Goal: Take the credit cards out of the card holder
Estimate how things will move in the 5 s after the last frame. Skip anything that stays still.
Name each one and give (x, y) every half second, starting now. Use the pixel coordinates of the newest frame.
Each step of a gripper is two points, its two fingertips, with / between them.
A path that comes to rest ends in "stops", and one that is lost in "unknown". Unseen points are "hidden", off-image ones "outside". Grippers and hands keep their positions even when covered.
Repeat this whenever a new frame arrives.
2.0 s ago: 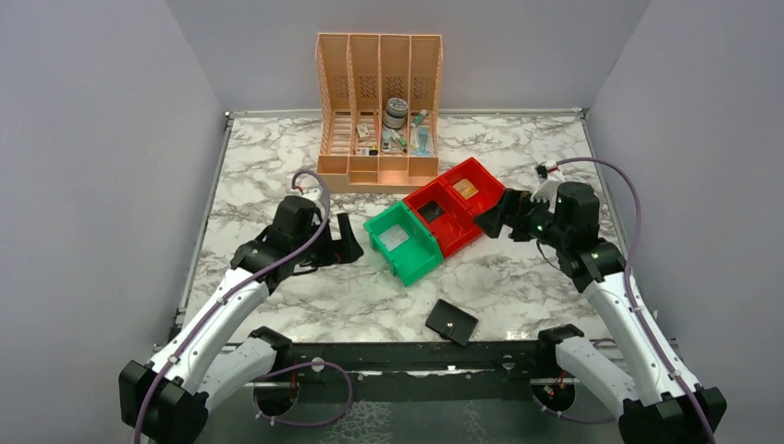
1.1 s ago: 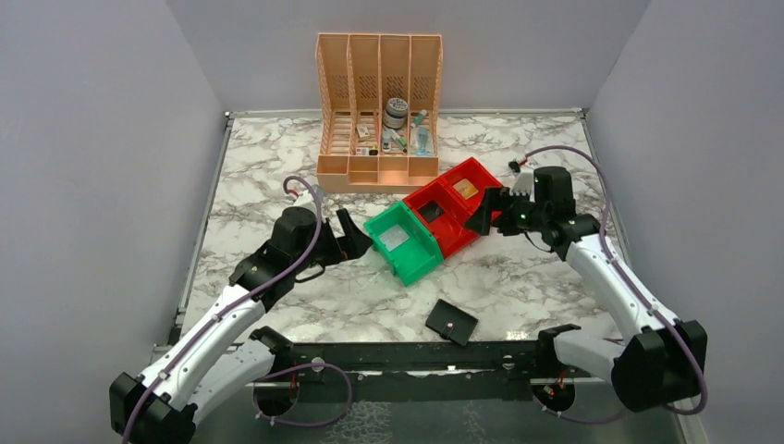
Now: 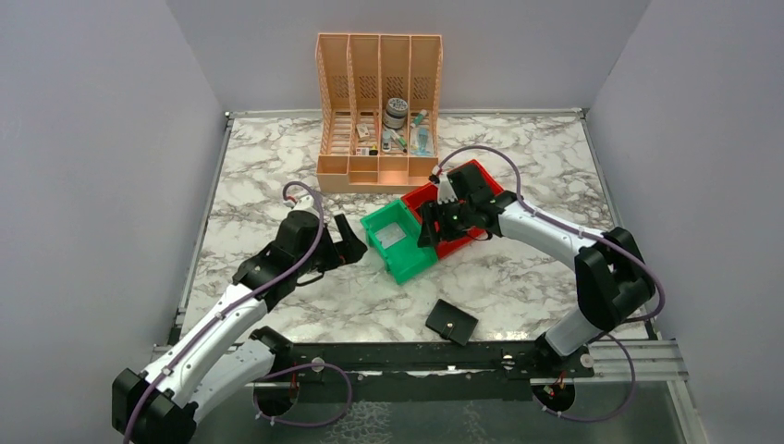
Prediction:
green bin: (399, 242) (383, 226) (379, 219) stops
black card holder: (451, 321) (451, 321) (451, 321) (451, 321) (451, 321) (446, 318) (436, 310) (429, 307) (424, 309) (415, 312) (413, 313)
robot's left gripper: (336, 255)/(366, 246) (336, 257)/(366, 249) (337, 258)/(368, 250) (339, 258)/(369, 249) (351, 264)/(378, 258) (362, 271)/(386, 266) (371, 287)/(394, 283) (383, 301)/(403, 298) (394, 312)/(410, 312) (398, 306)/(413, 307) (406, 308)/(414, 311)
robot's right gripper: (419, 244)/(433, 240) (402, 233)/(415, 232) (394, 226)/(407, 225) (422, 245)/(440, 240) (464, 303)/(488, 306) (452, 332)/(469, 339) (422, 317)/(433, 323) (432, 289)/(445, 291) (435, 306)/(439, 307) (428, 309)/(431, 310) (427, 309)/(431, 310)

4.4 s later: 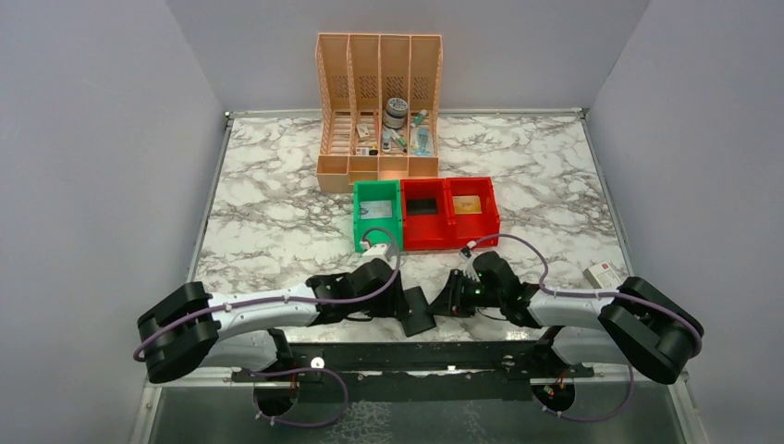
robot's left gripper: (394, 308)/(409, 308) (405, 308)/(415, 311) (405, 308)/(413, 310) (400, 310)/(405, 311) (401, 310)/(403, 311) (399, 306)/(402, 307) (397, 305)/(416, 309) (408, 299)/(418, 301) (400, 293)/(403, 293) (390, 293)/(399, 294) (398, 295)/(398, 295)
robot's right gripper: (428, 310)/(432, 311) (427, 309)/(431, 310) (424, 309)/(429, 310) (424, 309)/(429, 309) (413, 318)/(419, 317) (419, 315)/(420, 315) (427, 308)/(427, 308) (432, 306)/(432, 306) stops

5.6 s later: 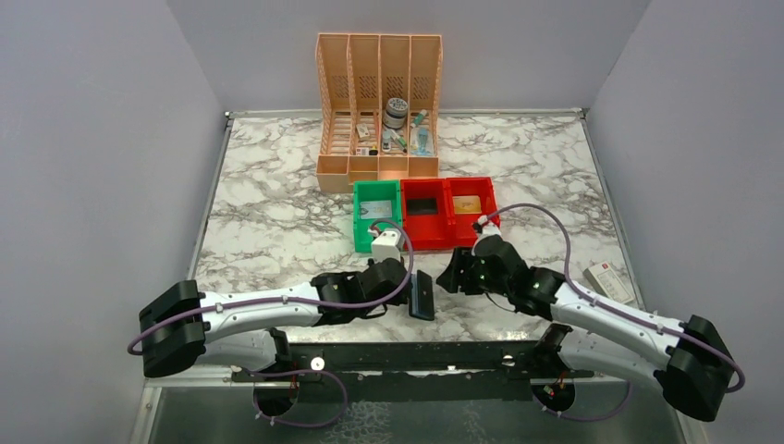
robot's left gripper: (411, 285)/(411, 285) (435, 283)/(435, 283) (405, 290)/(405, 290) (385, 299)/(385, 299) (385, 300)/(385, 300) (387, 300)/(387, 300) (387, 302)/(387, 302) (387, 302)/(387, 302) (380, 301)/(382, 301) stops
robot's right gripper: (440, 279)/(454, 279) (455, 266)/(469, 267) (447, 284)/(461, 284) (435, 298)/(448, 297) (430, 302)/(444, 302) (413, 306)/(424, 306) (400, 306)/(413, 306) (397, 303)/(408, 302) (399, 298)/(409, 297) (404, 298)/(406, 298) (408, 283)/(420, 281)

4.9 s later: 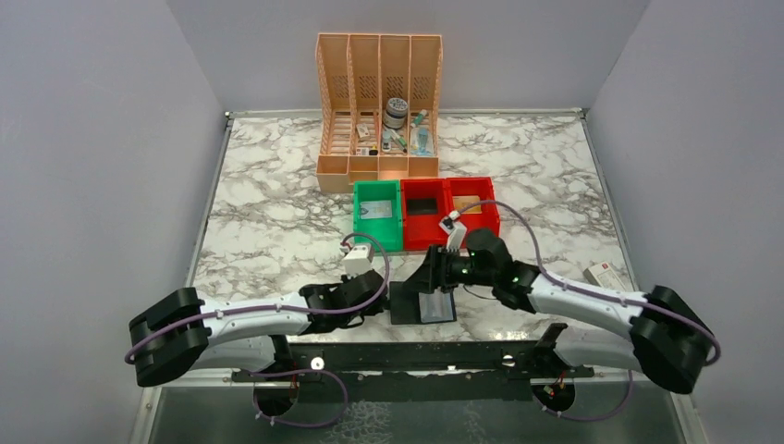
robot's left gripper: (382, 298)/(383, 298) (382, 297)/(383, 297) (383, 302)/(384, 302) (387, 302)/(388, 302) (388, 300)/(389, 300) (378, 298)/(399, 299) (386, 301)/(403, 301) (401, 297)/(406, 297) stops
robot's right gripper: (404, 285)/(415, 284) (428, 306)/(443, 307) (410, 302)/(420, 302) (396, 302)/(401, 302) (402, 302)/(404, 302) (404, 300)/(404, 301) (407, 299)/(408, 299) (432, 278)/(440, 279) (449, 290)/(461, 290) (447, 295)/(456, 294) (441, 297)/(450, 297)

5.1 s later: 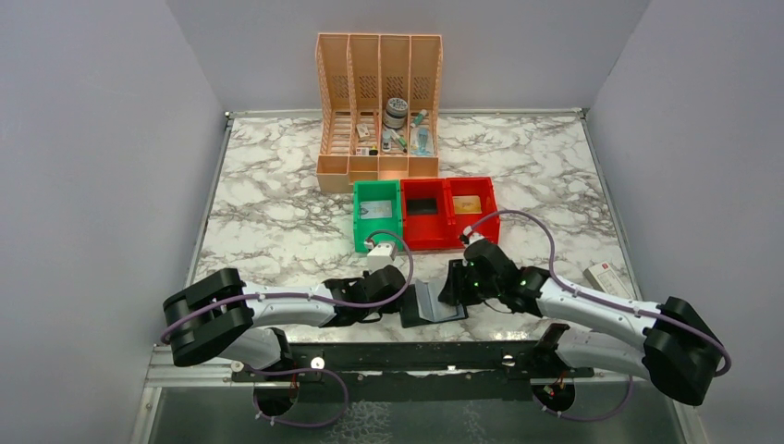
robot's left gripper: (399, 298)/(403, 299) (399, 299)/(402, 299) (388, 302)/(394, 302) (383, 299)/(397, 299) (399, 296)/(415, 297) (410, 309)/(418, 310) (411, 310)/(414, 311) (407, 310)/(411, 310) stops
robot's right gripper: (440, 297)/(449, 296) (433, 294)/(439, 293) (416, 303)/(422, 302) (424, 293)/(431, 291) (435, 289)/(442, 289) (428, 297)/(432, 297) (425, 306)/(429, 306) stops

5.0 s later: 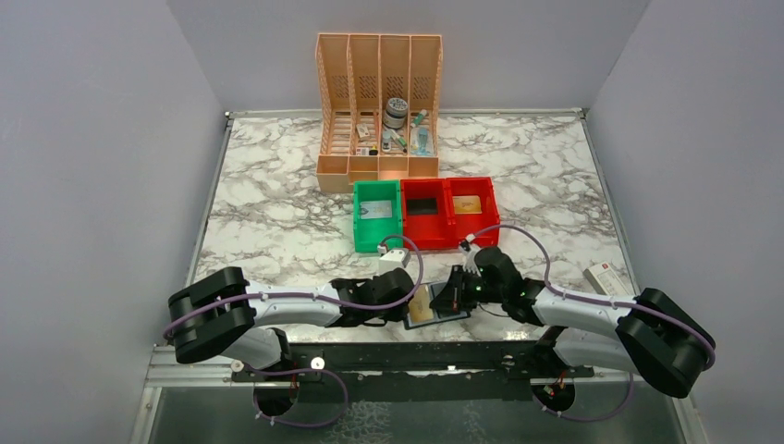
robot's left gripper: (408, 310)/(408, 310) (408, 310)/(408, 310) (408, 310)/(408, 310) (405, 309)/(408, 309) (426, 299)/(428, 300) (418, 310)/(418, 310) stops

